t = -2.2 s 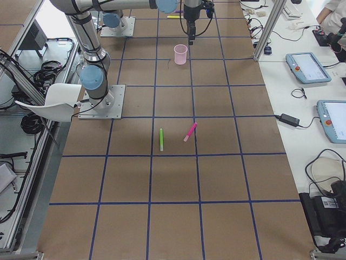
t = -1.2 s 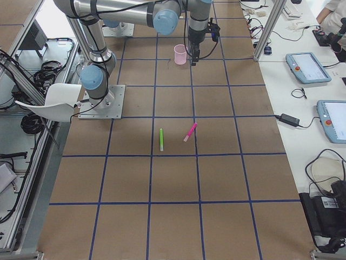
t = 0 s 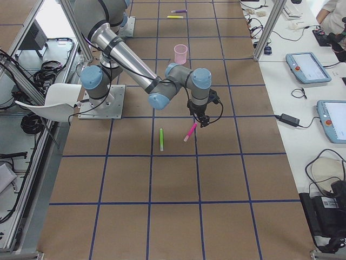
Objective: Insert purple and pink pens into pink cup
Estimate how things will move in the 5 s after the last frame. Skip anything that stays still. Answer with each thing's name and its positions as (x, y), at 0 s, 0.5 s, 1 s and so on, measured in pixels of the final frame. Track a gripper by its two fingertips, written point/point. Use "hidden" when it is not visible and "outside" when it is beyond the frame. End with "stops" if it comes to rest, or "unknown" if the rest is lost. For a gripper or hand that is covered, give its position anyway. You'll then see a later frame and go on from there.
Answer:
pink pen: (190, 132) (190, 132) (190, 132) (190, 132) (191, 126) (193, 112) (195, 98) (194, 77) (191, 44) (188, 29) (188, 34)
purple pen: (179, 11) (179, 11) (179, 11) (179, 11) (179, 10) (180, 7) (182, 4) (182, 3) hidden hidden hidden
robot's left gripper: outside outside outside/(188, 4) (185, 6)/(186, 11) (184, 10)/(186, 13) (184, 12)/(185, 13) (185, 11)/(185, 12) outside outside outside outside
robot's right gripper: (192, 115)/(201, 127) (193, 118)/(204, 128) (191, 120)/(201, 129) (191, 123)/(198, 129) (192, 124)/(197, 129) (194, 126)/(195, 127) (198, 111)/(200, 113) (203, 69)/(205, 71) (198, 26)/(200, 28) (191, 22)/(192, 24) (191, 28)/(192, 30)

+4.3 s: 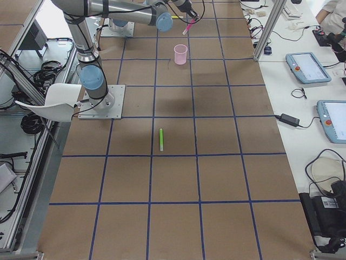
pink pen: (189, 27) (188, 32) (187, 36) (187, 40) (185, 47) (182, 52) stops
robot's left gripper: outside outside outside outside outside outside outside (201, 1)/(202, 2) (202, 11)/(203, 12) (198, 23)/(199, 24) (196, 32)/(198, 33)
robot's right gripper: (194, 19)/(196, 20) (190, 26)/(191, 27) (191, 31)/(193, 32) (190, 34)/(191, 35) (189, 37)/(191, 38) (187, 35)/(192, 42) (193, 33)/(199, 42) (203, 29)/(210, 38) (200, 34)/(206, 44) (199, 37)/(204, 46) (199, 37)/(204, 46)

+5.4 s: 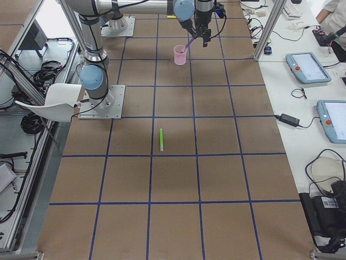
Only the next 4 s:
purple pen: (188, 45) (186, 47) (183, 50) stops
robot's left gripper: (194, 37)/(196, 38) (192, 39)/(194, 40) (190, 40)/(193, 42) (189, 34)/(196, 40) (195, 21)/(199, 29) (193, 4)/(195, 11) outside/(188, 2) outside outside

